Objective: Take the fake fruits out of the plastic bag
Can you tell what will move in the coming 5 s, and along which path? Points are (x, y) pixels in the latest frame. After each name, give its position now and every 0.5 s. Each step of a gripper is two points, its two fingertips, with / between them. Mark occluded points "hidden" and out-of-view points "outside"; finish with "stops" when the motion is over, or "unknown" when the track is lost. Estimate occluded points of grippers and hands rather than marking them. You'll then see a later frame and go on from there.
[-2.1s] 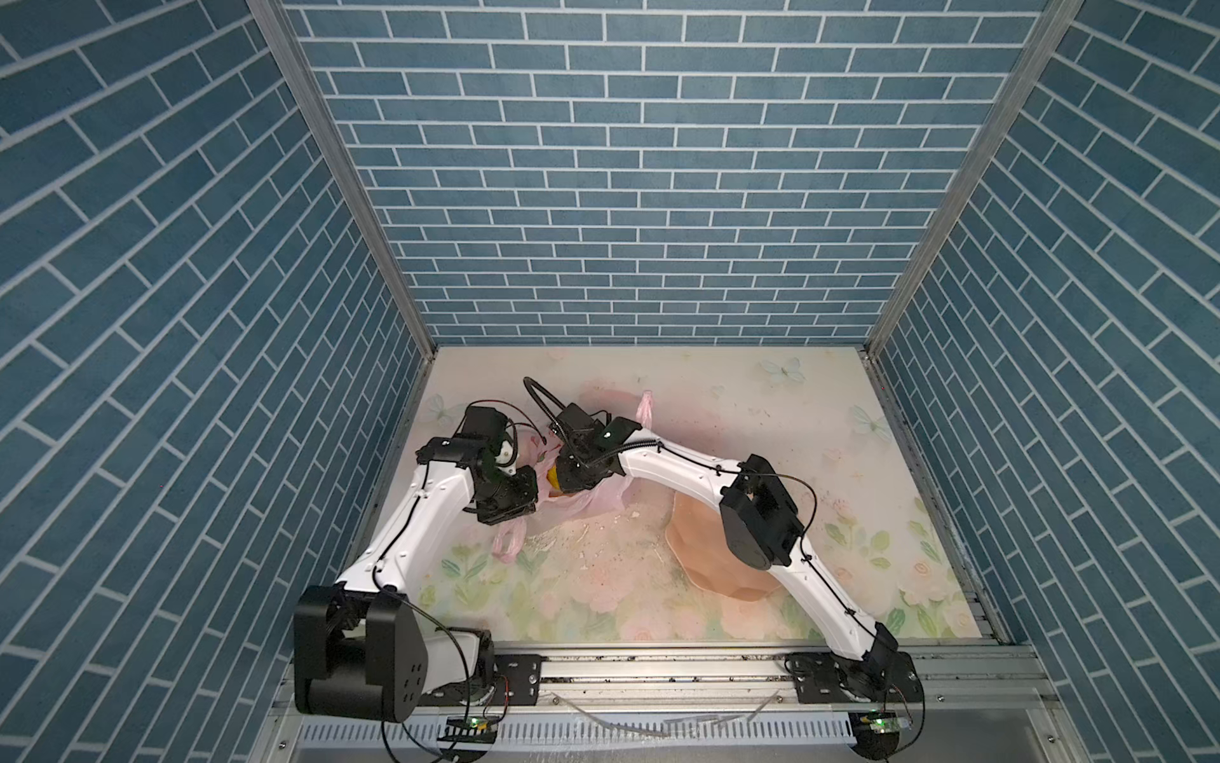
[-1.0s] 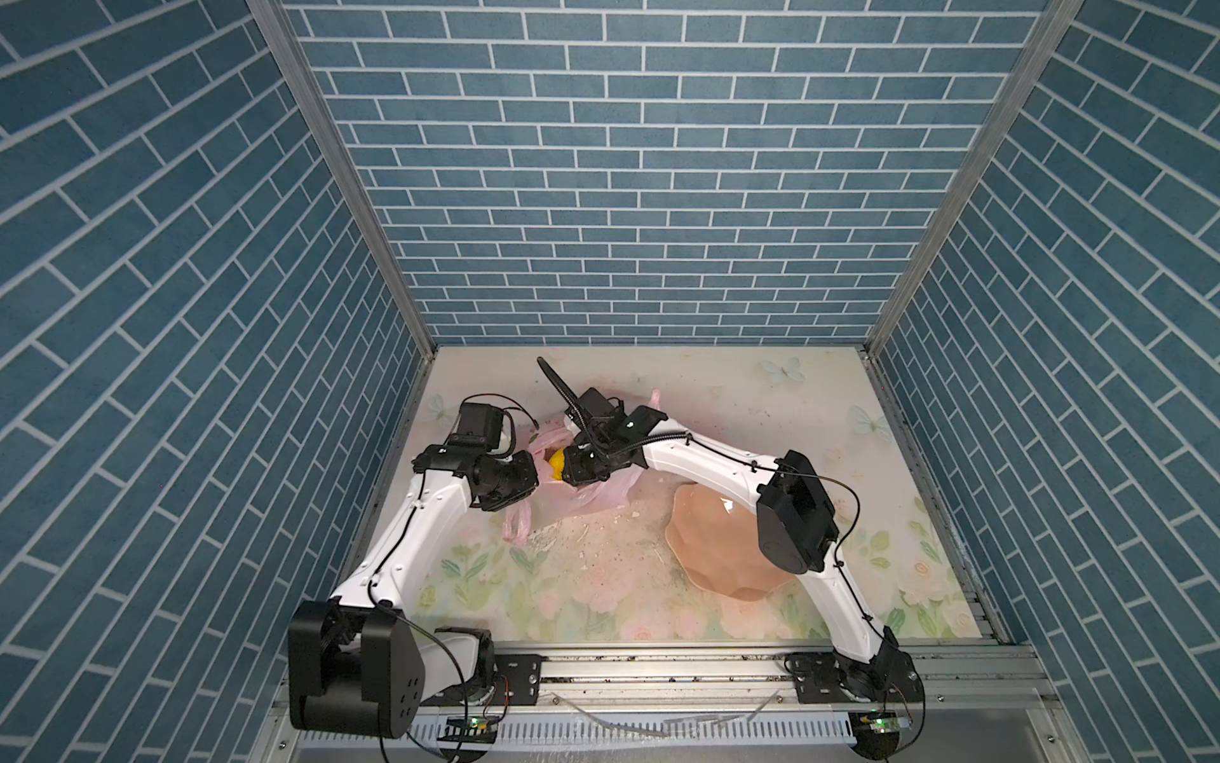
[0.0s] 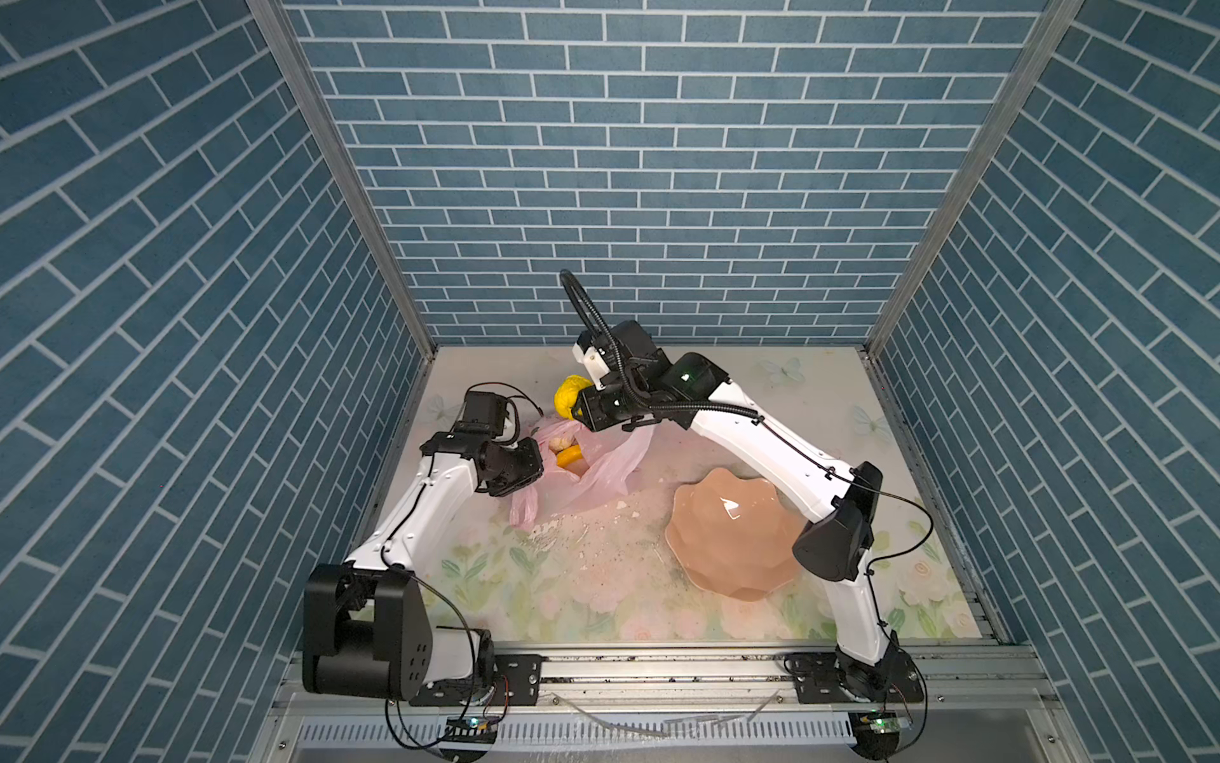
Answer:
yellow fake lemon: (576, 397) (681, 368) (693, 423) (705, 479) (715, 523) stops
pink plastic bag: (583, 462) (585, 456) (585, 456) (585, 456) (585, 456) (585, 456) (585, 457) (583, 465) (585, 477) (587, 488) (590, 489)
left gripper: (539, 471)/(536, 477) (539, 471)/(536, 477) (539, 471)/(536, 477) (539, 471)/(536, 477) (539, 471)/(536, 477) (539, 471)/(536, 477) (539, 473)/(535, 479) (538, 483)/(534, 488) (538, 493)/(534, 499) (538, 503)/(534, 509) (538, 513)/(534, 519)
right gripper: (576, 416)/(581, 380) (679, 387)/(686, 351) (689, 442)/(696, 406) (699, 496)/(707, 461) (707, 541)/(715, 505) (709, 535)/(716, 496) (692, 486)/(698, 454) (578, 416)/(587, 389) (588, 464)/(592, 438) (598, 513)/(596, 486) (585, 512)/(582, 484)

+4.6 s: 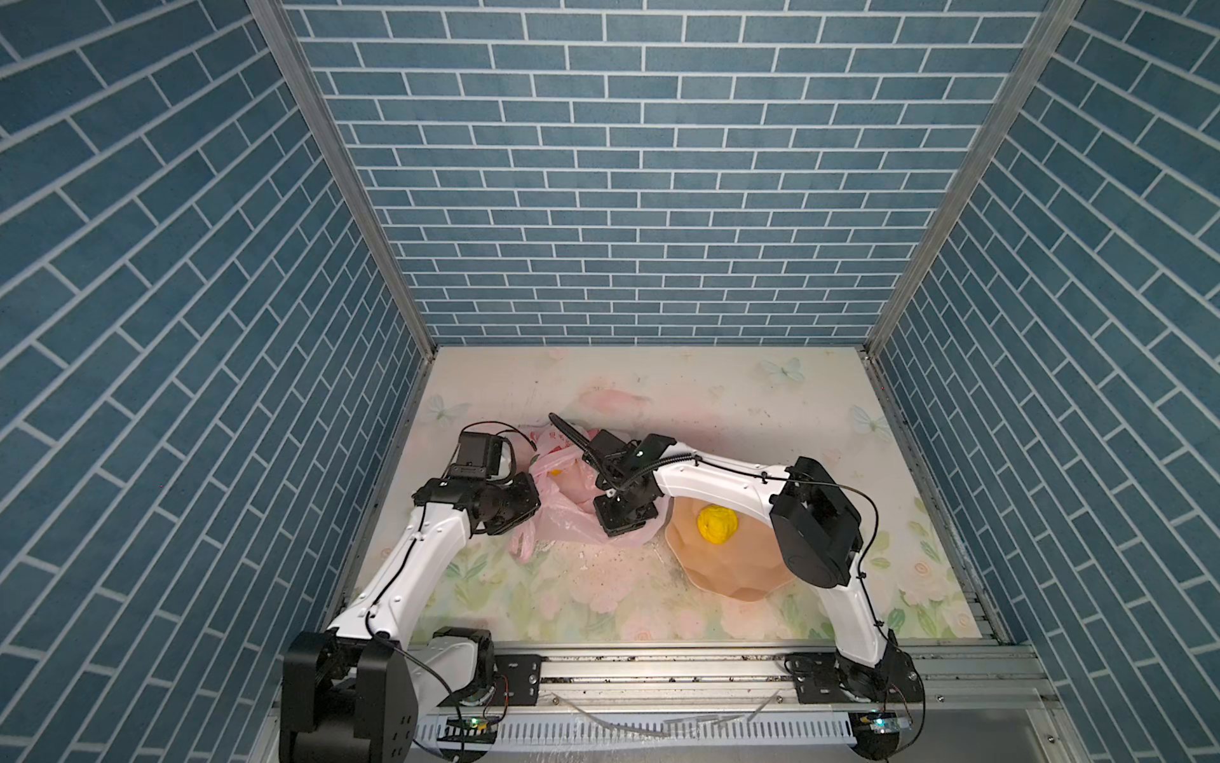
right gripper: (600, 523)/(597, 496) (581, 509)/(578, 481) (567, 496)/(569, 469) (569, 482)/(582, 462) (581, 466)/(609, 457) (583, 472)/(611, 462) (573, 482)/(599, 469) (578, 480)/(605, 468) (583, 476)/(610, 464) stops

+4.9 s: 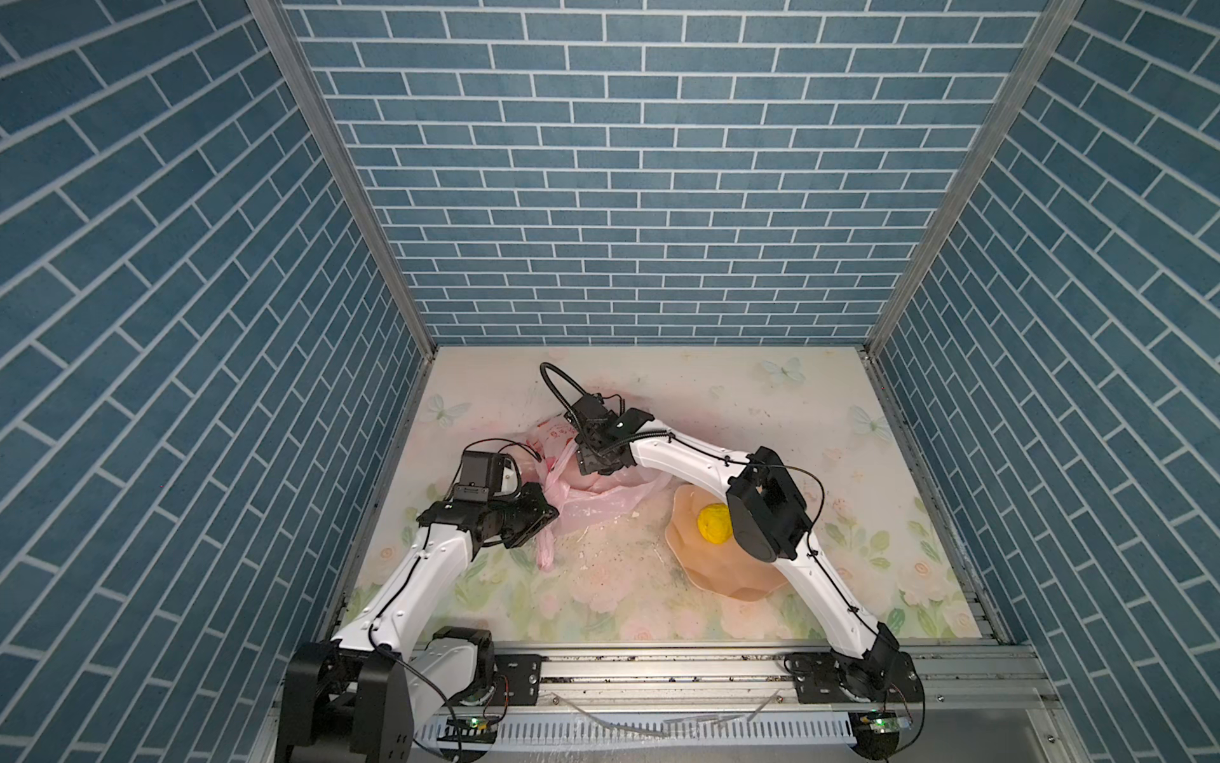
yellow fake banana: hidden hidden (583, 448) (582, 432) stops
pink plastic bag: (597, 473) (598, 469) (599, 464) (604, 440) (607, 431) stops
left gripper: (557, 509)/(553, 515) (557, 504)/(553, 510) (557, 498)/(553, 504) (560, 471)/(556, 477) (560, 466)/(557, 471) stops
right gripper: (583, 471)/(612, 460) (585, 467)/(614, 456) (585, 462)/(614, 450) (580, 472)/(596, 447) (669, 485)/(691, 463) (728, 511)/(753, 491) (736, 537)/(762, 520) (734, 544)/(762, 528) (733, 548)/(763, 531) (730, 549)/(762, 531) (710, 525)/(735, 503)

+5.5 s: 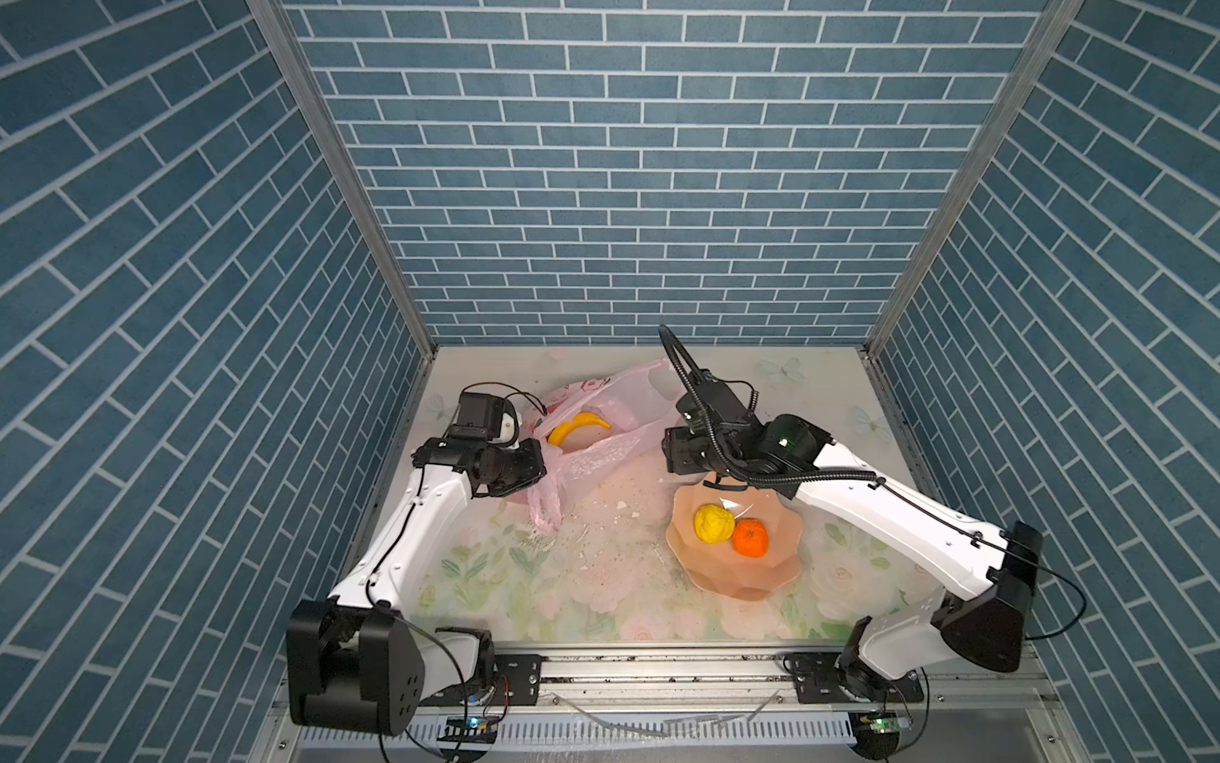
yellow fake banana: (579, 425) (572, 451) (564, 472) hidden hidden hidden hidden hidden hidden hidden hidden
pink plastic bag: (600, 435) (588, 464) (585, 478) stops
left gripper: (543, 469)/(539, 475) (531, 504)/(527, 510) (526, 520)/(522, 526) stops
right gripper: (667, 465)/(671, 437) (588, 465)/(590, 440) (565, 491)/(564, 467) (570, 515)/(564, 493) (577, 524)/(567, 503) (567, 514)/(556, 492) (554, 507)/(541, 484) (549, 508)/(536, 485) (549, 509)/(536, 486) (553, 507)/(539, 485) (559, 503)/(545, 479)

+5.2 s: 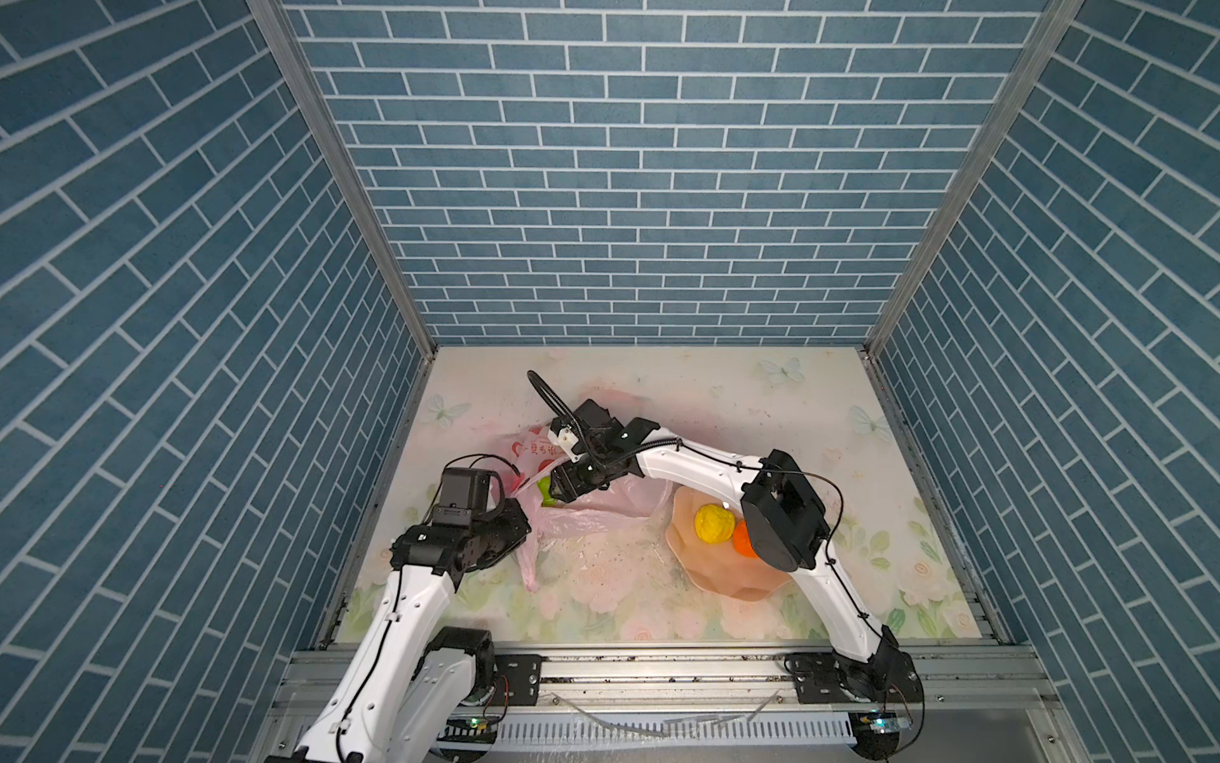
green fake fruit: (551, 490) (551, 491) (551, 492) (557, 483) (578, 460) (661, 423) (751, 469) (756, 490) (749, 498) stops
yellow fake banana: hidden hidden hidden (555, 469) (567, 455) (574, 448) stops
pink plastic bag: (587, 483) (587, 484) (587, 485) (584, 481) (587, 467) (590, 451) stops
left gripper: (528, 528)/(524, 534) (533, 527)/(529, 533) (537, 525)/(533, 531) (535, 520)/(531, 526) (537, 484)/(533, 489) (541, 473)/(537, 479) stops
right gripper: (560, 502)/(547, 477) (550, 497)/(538, 472) (544, 493)/(533, 469) (554, 486)/(543, 465) (580, 467)/(566, 444) (663, 442)/(656, 406) (740, 483)/(745, 452) (743, 497)/(759, 476) (735, 502)/(759, 486) (729, 505)/(759, 494) (724, 498)/(751, 483)

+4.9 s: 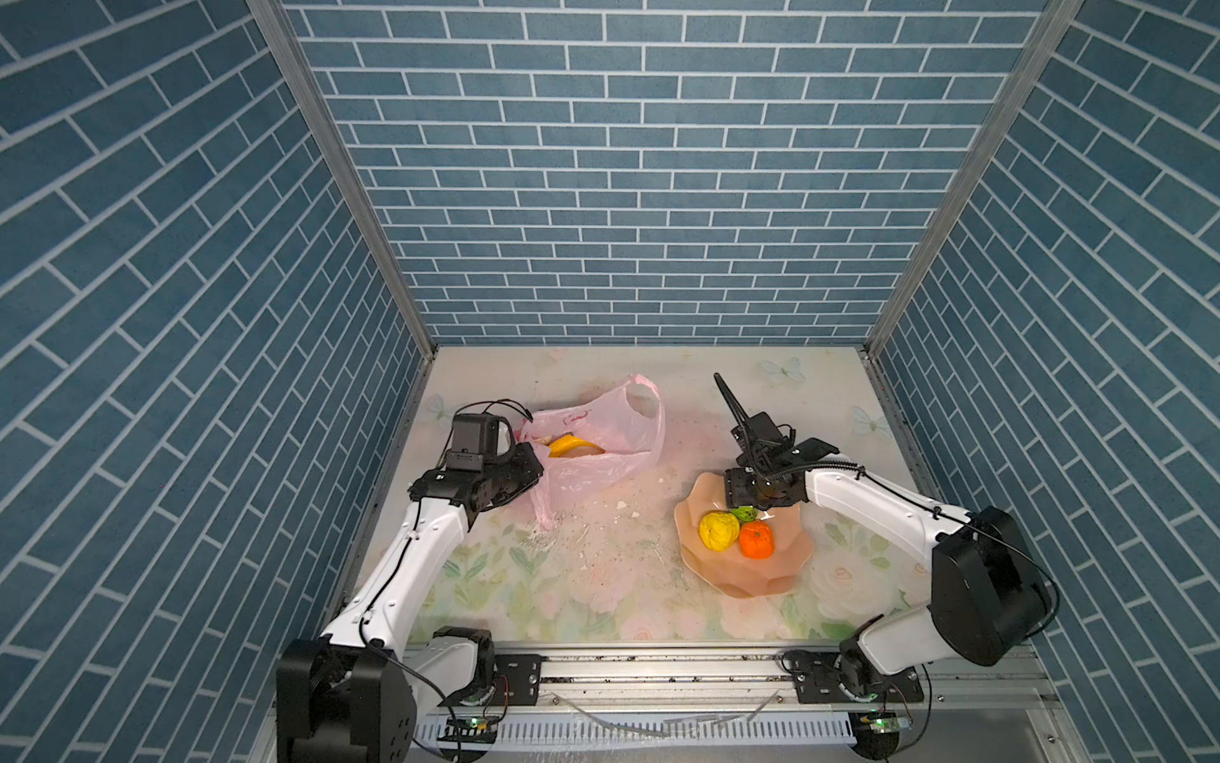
pink plastic bag: (591, 446) (591, 456) (586, 465) (581, 473) (577, 478) (577, 488) stops
left gripper: (541, 469)/(538, 475) (538, 486)/(534, 492) (538, 499)/(534, 505) (538, 512)/(534, 518) (534, 520)/(530, 526) (526, 515)/(522, 521) (518, 515)/(515, 521) (517, 519)/(513, 525) (532, 527)/(528, 533) (543, 529)/(539, 535) (547, 526)/(543, 532)
right gripper: (726, 505)/(761, 494) (717, 469)/(713, 439) (650, 491)/(643, 467) (583, 513)/(573, 496) (575, 533)/(567, 516) (593, 556)/(587, 537) (595, 547)/(589, 528) (578, 498)/(570, 479) (559, 484)/(564, 467) (550, 473)/(567, 462) (547, 472)/(568, 464)

